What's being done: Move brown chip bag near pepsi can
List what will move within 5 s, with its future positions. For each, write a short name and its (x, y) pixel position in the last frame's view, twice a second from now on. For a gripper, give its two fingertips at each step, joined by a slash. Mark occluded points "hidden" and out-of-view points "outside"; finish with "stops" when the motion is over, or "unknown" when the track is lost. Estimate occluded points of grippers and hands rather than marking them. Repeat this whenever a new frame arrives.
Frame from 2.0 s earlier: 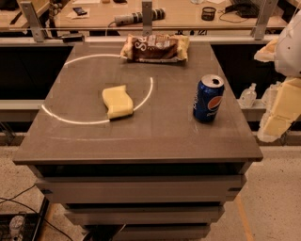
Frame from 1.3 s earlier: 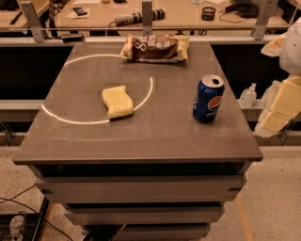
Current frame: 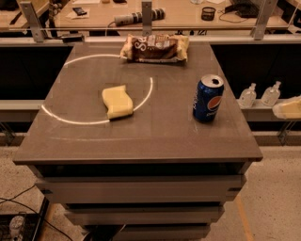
robot gripper: (278, 106)/(275, 111) (284, 69)/(281, 71) (290, 30)/(286, 31) (271, 24)/(268, 25) (252, 18)/(249, 20) (239, 15)/(235, 18) (235, 21)/(231, 24) (218, 34)/(214, 38) (212, 40)/(208, 44) (204, 44)/(200, 48) (192, 52)/(187, 56)

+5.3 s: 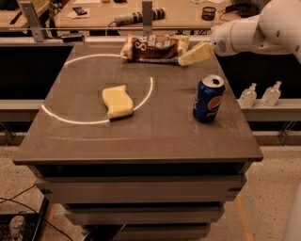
brown chip bag: (155, 48) (155, 48) (155, 48) (155, 48) (155, 48) (159, 47) (163, 41) (169, 41) (178, 42) (188, 45) (197, 49)
robot gripper: (183, 57)/(179, 62) (169, 60)/(165, 65) (161, 60)/(157, 67) (162, 56)/(160, 65) (164, 52)/(163, 64) (169, 50)/(169, 58) (180, 44)/(182, 48) (189, 40)/(191, 43) (199, 36)/(201, 39) (211, 38)/(213, 41) (222, 39)/(224, 42)

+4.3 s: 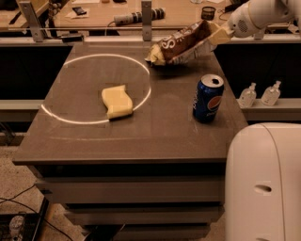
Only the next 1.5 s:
brown chip bag: (185, 44) (194, 48) (202, 51) (208, 54)
robot gripper: (208, 37)/(210, 40) (218, 39)/(220, 42) (227, 40)/(229, 44) (234, 42)/(235, 45)

